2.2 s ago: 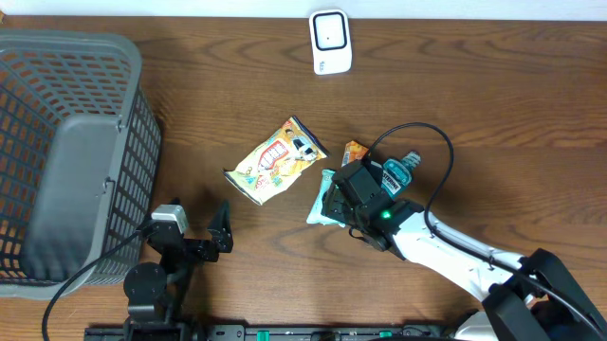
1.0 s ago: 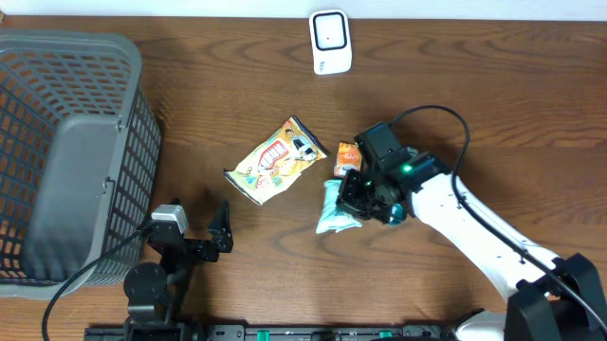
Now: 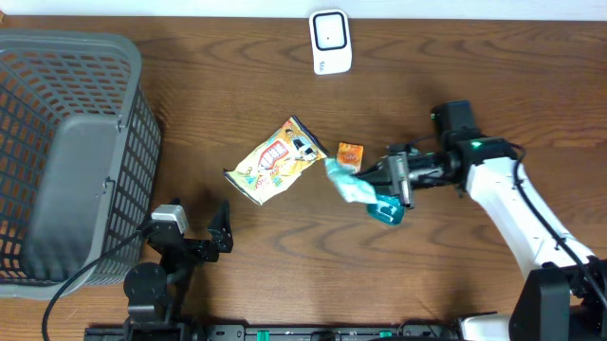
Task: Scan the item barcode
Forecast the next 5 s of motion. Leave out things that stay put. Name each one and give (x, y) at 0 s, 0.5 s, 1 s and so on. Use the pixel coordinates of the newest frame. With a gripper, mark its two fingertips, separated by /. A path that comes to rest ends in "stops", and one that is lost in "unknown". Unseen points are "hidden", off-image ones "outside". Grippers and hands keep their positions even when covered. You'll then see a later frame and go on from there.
light teal wipes packet: (351, 183) (351, 174) (357, 163) (367, 191) (370, 188) (369, 163) (368, 137) (356, 148) (343, 159) (338, 156) (337, 143)
robot's right gripper: (348, 183)/(348, 183) (351, 175)/(351, 175) (356, 164)/(356, 164) (368, 201)/(368, 201) (368, 193)/(368, 193) (382, 173)/(382, 173) (368, 140)/(368, 140) (348, 166)/(348, 166) (337, 160)/(337, 160) (339, 156)/(339, 156) (344, 151)/(344, 151)

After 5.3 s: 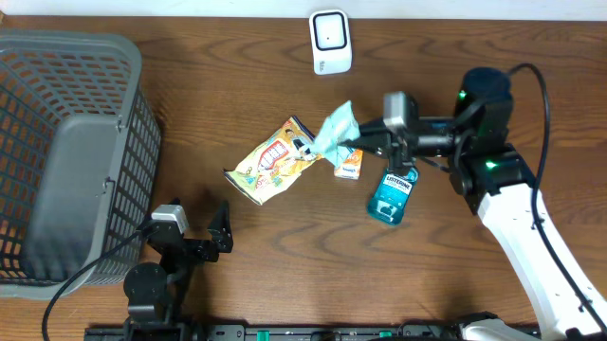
light teal wipes packet: (336, 134) (346, 109) (337, 79) (326, 53) (328, 48) (378, 54) (510, 89) (585, 144) (595, 160) (595, 160) hidden
robot's right gripper: (340, 136)/(340, 136) (356, 112)/(356, 112) (335, 94)/(335, 94) (324, 46)/(324, 46) (332, 48)/(332, 48) (350, 65)/(350, 65) (549, 85)/(549, 85) outside outside (507, 27)/(531, 63) (435, 51)/(478, 77)

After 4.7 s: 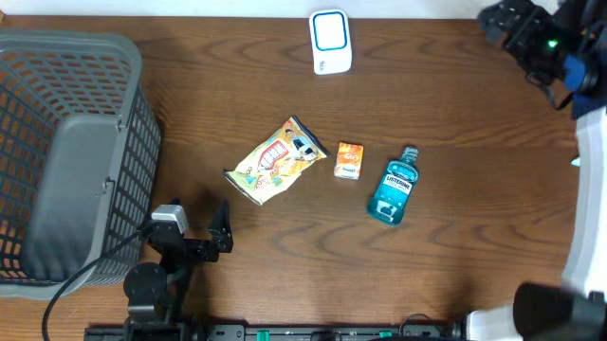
small orange tissue pack: (349, 160) (349, 160) (349, 160) (349, 160) (349, 160) (348, 159) (348, 155) (350, 142) (351, 142) (359, 145) (379, 132)
robot's right gripper: (483, 15)/(520, 47) (395, 94)/(440, 114) (341, 142)/(381, 150) (343, 145)/(375, 152) (343, 153)/(366, 159) (350, 160)/(356, 162) (346, 149)/(346, 149) (351, 140)/(351, 140) (352, 140)/(352, 140) (358, 141)/(358, 141) (388, 132)/(388, 132)

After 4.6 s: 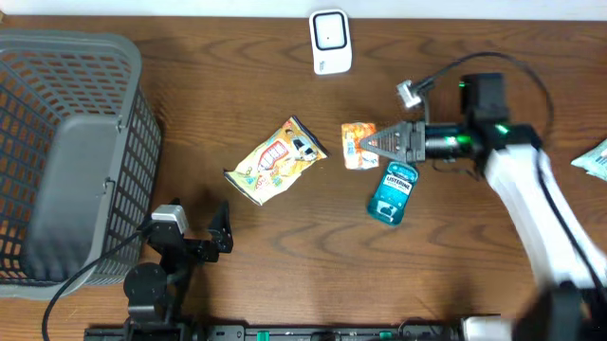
small orange tissue pack: (360, 146) (383, 129) (369, 70) hidden hidden (342, 23) (388, 26) (453, 51) (512, 90) (571, 128) (582, 135)
robot's right gripper: (364, 144)/(364, 144) (390, 122)/(390, 122) (378, 72)/(378, 72) (350, 34)/(350, 34) (346, 19)/(346, 19) (339, 27)/(339, 27) (378, 26)/(378, 26) (530, 71)/(530, 71) (567, 120)/(600, 132) (515, 45)/(558, 69) (434, 52)/(475, 77)

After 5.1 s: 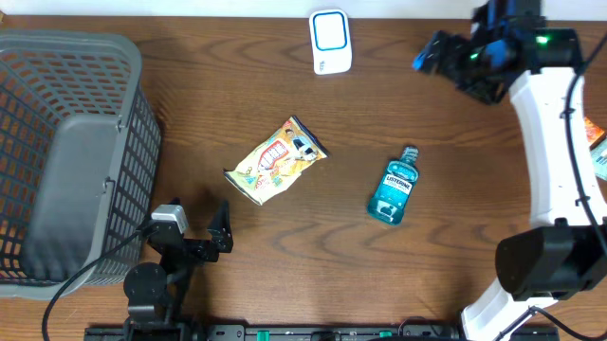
robot's right gripper: (416, 64)/(458, 87) (376, 145)/(419, 162) (382, 164)/(426, 180) (379, 153)/(422, 169) (378, 168)/(417, 187) (385, 167)/(423, 190) (397, 154)/(436, 175) (387, 156)/(424, 178) (386, 161)/(415, 177) (369, 160)/(413, 173) (373, 178)/(418, 181)

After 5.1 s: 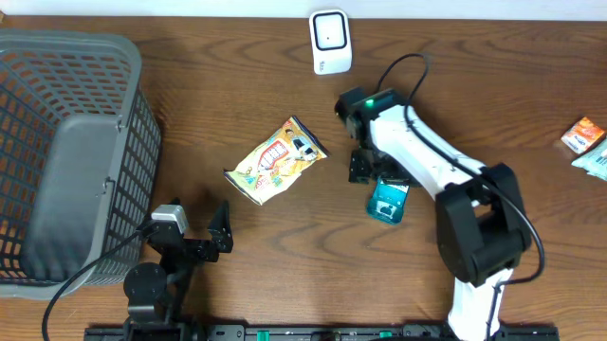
blue Listerine bottle: (393, 187) (391, 188) (390, 192) (340, 170) (332, 182) (347, 155) (352, 159) stops
yellow snack bag: (277, 160) (277, 160) (277, 160) (277, 160) (261, 164) stops
robot's right gripper: (370, 181)/(415, 185) (372, 189)/(408, 192) (394, 194)/(404, 194) (330, 180)/(341, 181) (324, 196)/(334, 196) (345, 161)/(356, 159) (344, 167)/(359, 165) (336, 171)/(363, 167) (338, 169)/(365, 166) (338, 160)/(366, 157) (334, 157)/(367, 152)

